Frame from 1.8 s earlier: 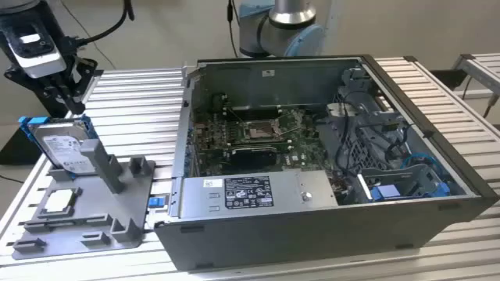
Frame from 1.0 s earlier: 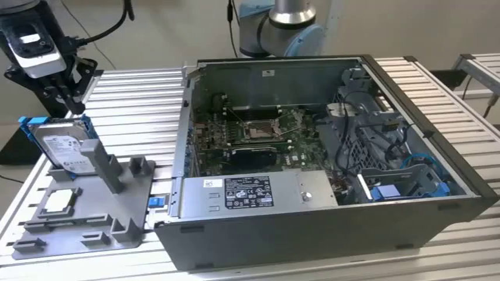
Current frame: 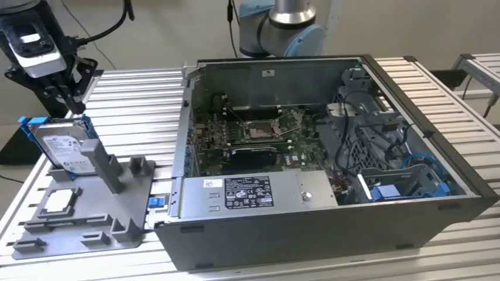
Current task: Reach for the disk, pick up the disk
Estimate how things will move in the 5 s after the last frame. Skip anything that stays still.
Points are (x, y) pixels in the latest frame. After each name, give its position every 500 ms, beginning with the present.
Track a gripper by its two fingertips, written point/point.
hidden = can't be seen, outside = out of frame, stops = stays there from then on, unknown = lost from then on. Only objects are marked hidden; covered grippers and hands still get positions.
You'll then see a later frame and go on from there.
gripper: (78, 115)/(78, 115) (77, 111)/(77, 111) (67, 112)/(67, 112) (59, 113)/(59, 113) (52, 115)/(52, 115) (44, 117)/(44, 117) (37, 119)/(37, 119) (31, 119)/(31, 119) stops

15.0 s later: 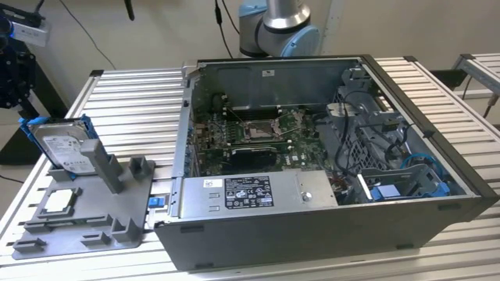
gripper: (30, 121)/(30, 121) (29, 121)/(29, 121) (29, 122)/(29, 122) (29, 122)/(29, 122) (29, 122)/(29, 122) (29, 122)/(29, 122) (34, 101)/(14, 133) (35, 100)/(15, 132) (35, 100)/(15, 132) (35, 100)/(16, 133) (39, 104)/(19, 136)

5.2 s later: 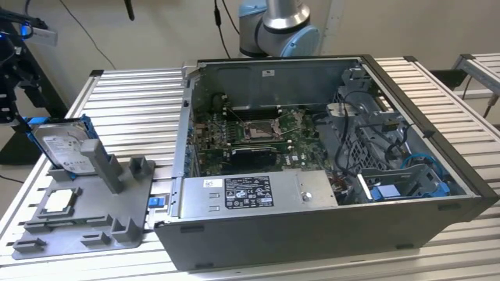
gripper: (40, 105)/(20, 138) (44, 109)/(24, 141) (47, 111)/(29, 143) (50, 114)/(32, 145) (52, 117)/(35, 149) (54, 121)/(37, 153) (56, 124)/(40, 156) (59, 127)/(43, 159) stops

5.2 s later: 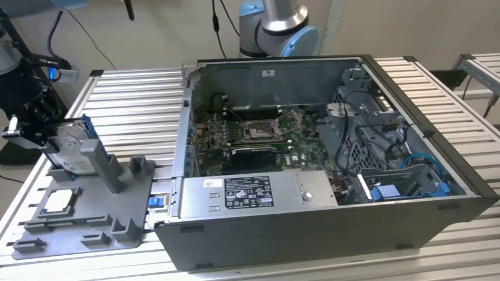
gripper: (60, 129)/(45, 161) (59, 136)/(49, 157) (57, 149)/(57, 149) (57, 149)/(57, 149) (57, 149)/(57, 149) (56, 148)/(56, 148) (52, 143)/(52, 143) (53, 144)/(53, 144) (55, 147)/(55, 147) stops

